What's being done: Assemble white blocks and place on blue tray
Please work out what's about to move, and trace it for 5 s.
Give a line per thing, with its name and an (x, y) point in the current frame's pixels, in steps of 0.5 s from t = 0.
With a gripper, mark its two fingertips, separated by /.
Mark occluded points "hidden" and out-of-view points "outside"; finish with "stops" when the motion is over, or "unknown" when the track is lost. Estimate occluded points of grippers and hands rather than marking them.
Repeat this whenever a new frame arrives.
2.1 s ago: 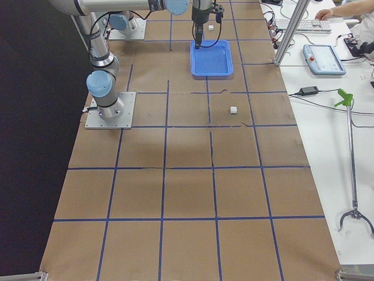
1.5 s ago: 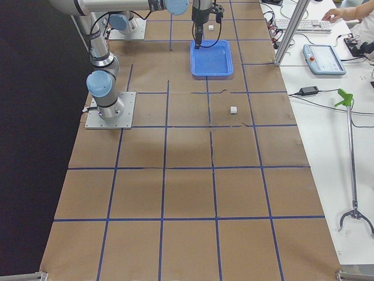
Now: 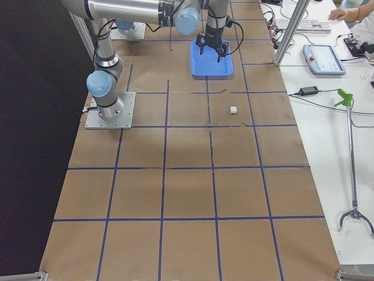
small white block: hidden hidden (211, 28) (211, 28) (211, 28) (212, 28) (212, 38) (210, 44) (208, 49) (207, 52) (206, 54)
robot's left gripper: outside/(209, 2) (210, 7)/(211, 14) (210, 19)/(210, 26) (210, 22)/(210, 29) (210, 25)/(210, 28) (212, 24)/(212, 27) (212, 35)/(210, 38) (209, 44)/(206, 47) (209, 47)/(204, 48) (208, 54)/(203, 54) (209, 55)/(200, 55)
robot's right gripper: (202, 53)/(217, 61) (217, 69)/(235, 70) (234, 86)/(251, 84) (233, 100)/(249, 100) (228, 101)/(244, 101) (227, 107)/(242, 106) (225, 110)/(240, 110) (227, 110)/(239, 110) (230, 109)/(236, 109) (232, 105)/(238, 105) (225, 95)/(231, 95)

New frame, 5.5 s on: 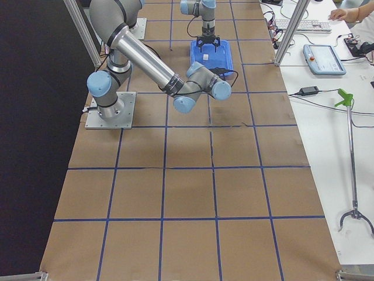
robot's left gripper: (213, 50)/(200, 50) (216, 33)/(203, 33) (210, 10)/(196, 10) outside outside outside outside stops
robot's right gripper: (211, 86)/(217, 86) (207, 74)/(212, 73) (208, 62)/(213, 62) (207, 57)/(213, 58) (204, 59)/(209, 59) stops

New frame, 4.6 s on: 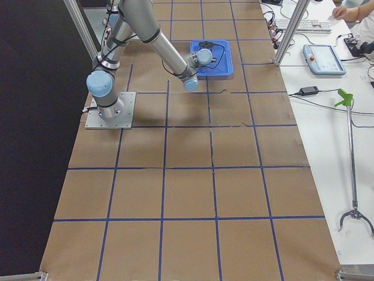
robot's right gripper: (203, 60)/(208, 60) (203, 60)/(208, 60) (203, 60)/(207, 60) (203, 60)/(208, 60) (202, 60)/(209, 60) (202, 59)/(209, 60) (203, 57)/(216, 58) (210, 52)/(223, 56) (211, 54)/(224, 61) (208, 57)/(216, 68) (203, 49)/(203, 61)

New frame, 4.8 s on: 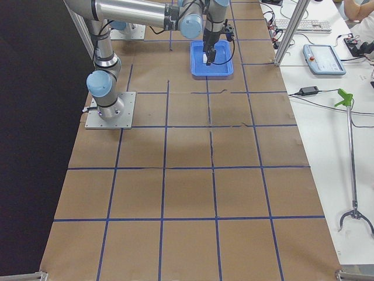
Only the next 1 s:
robot's right gripper: (205, 52)/(208, 65) (199, 43)/(198, 55) (197, 38)/(195, 49)

